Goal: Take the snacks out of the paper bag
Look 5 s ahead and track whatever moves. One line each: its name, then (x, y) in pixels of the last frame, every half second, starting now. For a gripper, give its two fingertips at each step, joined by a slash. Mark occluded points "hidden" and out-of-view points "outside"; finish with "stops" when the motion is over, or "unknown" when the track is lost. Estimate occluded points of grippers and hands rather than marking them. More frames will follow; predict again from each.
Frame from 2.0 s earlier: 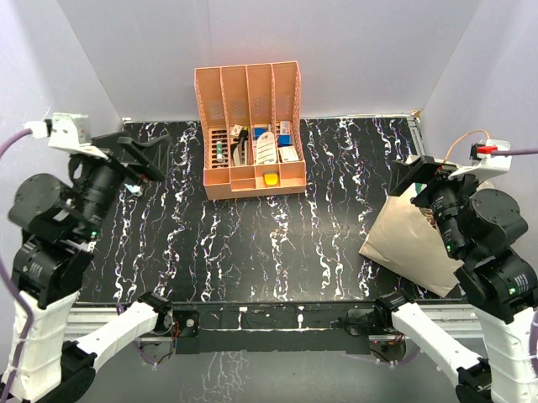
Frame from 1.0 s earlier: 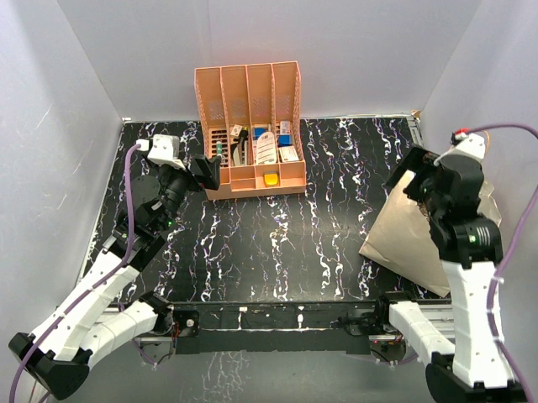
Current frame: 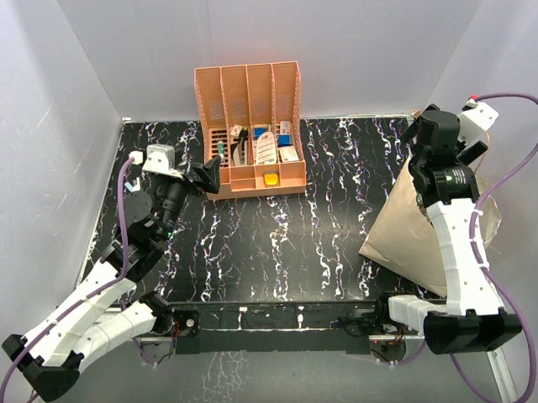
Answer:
paper bag: (427, 228) (427, 228) (427, 228) (425, 228) (407, 225) (390, 233) (341, 236) (294, 238) stops
brown chip bag: (435, 217) (435, 217) (435, 217) (432, 216) (414, 208) (388, 216) (340, 227) (299, 229) stops
red Doritos bag: hidden hidden hidden hidden hidden hidden (324, 233) (292, 235) stops
green and white chip bag: hidden (420, 193) (420, 193) (417, 193) (385, 196) (365, 222) hidden hidden (283, 249) stops
robot's left gripper: (182, 150)/(218, 155) (178, 150)/(214, 155) (178, 151)/(215, 156) (181, 152)/(217, 156) (183, 152)/(219, 156) (187, 153)/(222, 157) (187, 164)/(219, 162) (157, 183)/(187, 177) (165, 184)/(195, 178) (209, 197)/(237, 189) (236, 203)/(243, 200)
robot's right gripper: (420, 132)/(450, 157) (447, 132)/(474, 158) (446, 134)/(464, 150) (429, 140)/(432, 142) (388, 150)/(391, 150) (347, 175)/(349, 175) (279, 208)/(280, 207) (202, 217)/(203, 216) (214, 213)/(233, 199) (267, 202)/(292, 188) (304, 202)/(328, 188)

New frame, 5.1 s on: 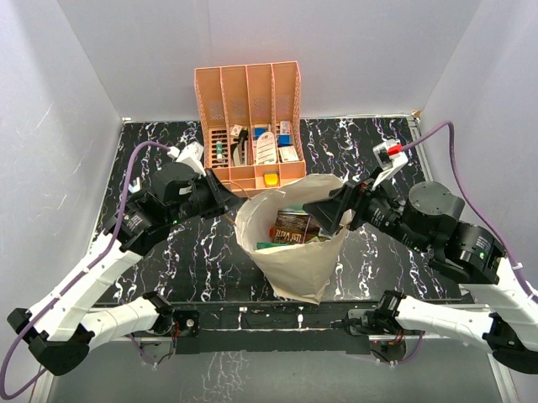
paper bag: (293, 237) (280, 231) (250, 218) (229, 226) (227, 234) (228, 236) (230, 239) (225, 237) (219, 235) stops
brown chip bag: (300, 230) (287, 223) (258, 209) (240, 216) (238, 233) (240, 237) (242, 239) (235, 237) (226, 234) (216, 231) (210, 221)
red Doritos bag: (292, 235) (278, 228) (249, 211) hidden (229, 231) (231, 232) (233, 233) (228, 233) (221, 232) (220, 232) (224, 235)
green and white chip bag: (283, 249) (283, 249) hidden hidden hidden hidden (235, 254) (229, 252) (221, 251) (219, 253) (217, 255)
robot's left gripper: (238, 200)/(239, 199) (227, 173)/(227, 172) (191, 160)/(192, 160) (184, 155)/(185, 155) (218, 164)/(219, 164) (213, 179)/(213, 180) (202, 177)/(202, 177) (180, 176)/(181, 176) (179, 176)/(180, 176) (178, 177)/(179, 178) (172, 180)/(173, 180)
robot's right gripper: (302, 204)/(328, 192) (312, 202)/(343, 193) (262, 227)/(288, 215) (224, 250)/(241, 237) (195, 280)/(210, 264) (225, 260)/(247, 240) (255, 230)/(264, 222) (239, 233)/(257, 218) (224, 242)/(242, 225) (221, 230)/(223, 229) (204, 208)/(206, 206)

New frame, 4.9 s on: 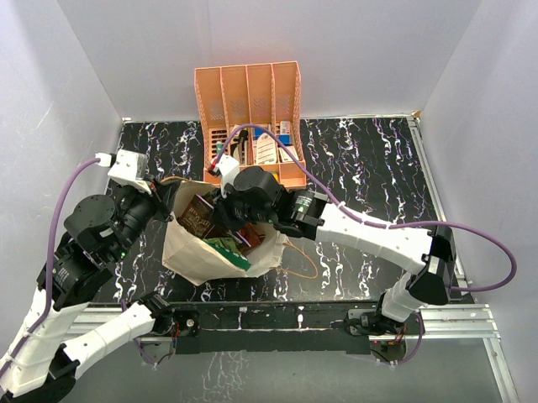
brown chip bag: (212, 223) (208, 211) (245, 174) (326, 146) (344, 179) (336, 145) (345, 168) (356, 202) (359, 208) stops
red Doritos bag: (225, 234) (219, 236) (213, 236) (212, 235) (212, 235) (212, 235) (213, 236) (214, 237) stops
robot's left gripper: (176, 180)/(177, 180) (167, 179)/(168, 179) (163, 179)/(164, 179) (160, 180)/(161, 180) (162, 180)/(162, 180) (162, 179)/(163, 179) (163, 179)/(164, 179) (169, 179)/(170, 180) (175, 184)/(176, 184) stops
robot's right gripper: (210, 219)/(212, 218) (200, 195)/(201, 193) (224, 148)/(226, 146) (348, 115)/(351, 114) (368, 149)/(371, 149) (351, 118)/(352, 120) (379, 150)/(379, 151) (387, 227)/(389, 232) (377, 203)/(391, 220) (297, 196)/(309, 193) (198, 253)/(216, 234)

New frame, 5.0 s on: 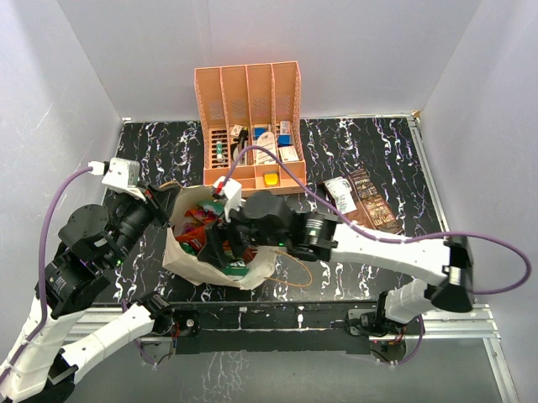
red Doritos bag: (216, 239) (215, 239) (213, 237) (211, 235) (209, 232) (212, 213) (240, 181) (330, 168) (354, 182) (369, 182) (359, 190)
robot's right gripper: (198, 255)/(214, 236) (210, 242)/(233, 225) (216, 234)/(241, 218) (210, 241)/(224, 230) (209, 230)/(211, 229) (206, 205)/(208, 203) (251, 179)/(253, 177) (335, 164)/(338, 164) (366, 192)/(369, 192) (373, 177)/(375, 178) (355, 162)/(356, 164)

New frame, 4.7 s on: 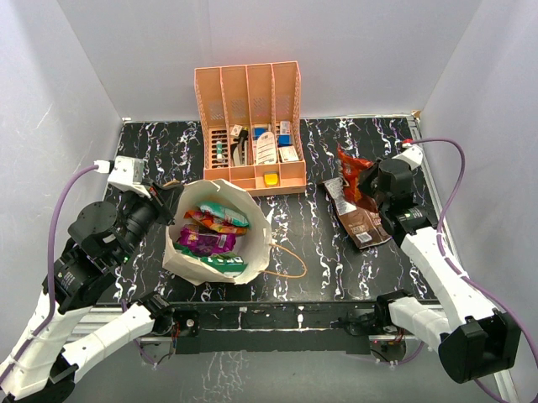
paper bag: (216, 233) (216, 233) (217, 233) (219, 234) (222, 235) (224, 237) (225, 237) (228, 237) (225, 237) (222, 236) (215, 245)
red Doritos bag: (359, 180) (359, 196) (361, 208) (368, 209) stops
green and white chip bag: (211, 259) (211, 259) (212, 259) (216, 261) (220, 262) (224, 263) (224, 263) (229, 263) (225, 263) (223, 264) (215, 270)
robot's left gripper: (181, 184)/(182, 184) (181, 184)/(182, 184) (182, 185)/(183, 185) (190, 184)/(191, 184) (194, 177)/(194, 177) (189, 178)/(190, 178) (189, 176)/(189, 176) (200, 170)/(200, 170) (199, 179)/(200, 179) (190, 173)/(191, 173) (184, 167)/(185, 167)
robot's right gripper: (361, 173)/(363, 174) (364, 170)/(365, 171) (388, 221)/(389, 223) (390, 224)/(394, 231) (402, 196)/(421, 219) (393, 193)/(413, 213) (327, 186)/(351, 193) (250, 211)/(275, 203) (217, 232)/(234, 218) (211, 258)/(223, 248) (177, 260)/(189, 250)

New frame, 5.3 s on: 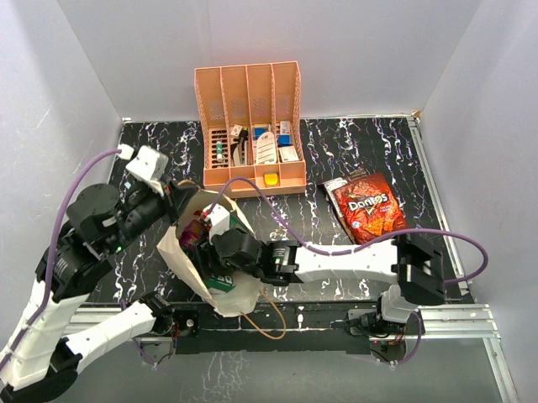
paper bag: (213, 252) (213, 257) (214, 258) (214, 257) (213, 254) (210, 251) (206, 246) stops
green and white chip bag: (211, 274) (207, 272) (206, 273) (202, 270) (205, 259) (217, 244) (236, 236) (301, 187) (346, 187) (350, 170) (348, 153)
robot's left gripper: (196, 186)/(197, 186) (212, 199)/(212, 199) (212, 199)/(212, 199) (212, 199)/(213, 200) (212, 201)/(213, 201) (205, 197)/(206, 198) (195, 190)/(195, 191) (188, 188)/(189, 189) (191, 187)/(192, 187) stops
robot's right gripper: (191, 262)/(205, 252) (215, 266)/(229, 254) (214, 285)/(230, 264) (201, 293)/(211, 275) (206, 269)/(207, 266) (214, 251)/(215, 249) (250, 242)/(252, 241) (305, 203)/(306, 202) (345, 185)/(348, 184) (335, 184)/(338, 185) (340, 153)/(342, 153)

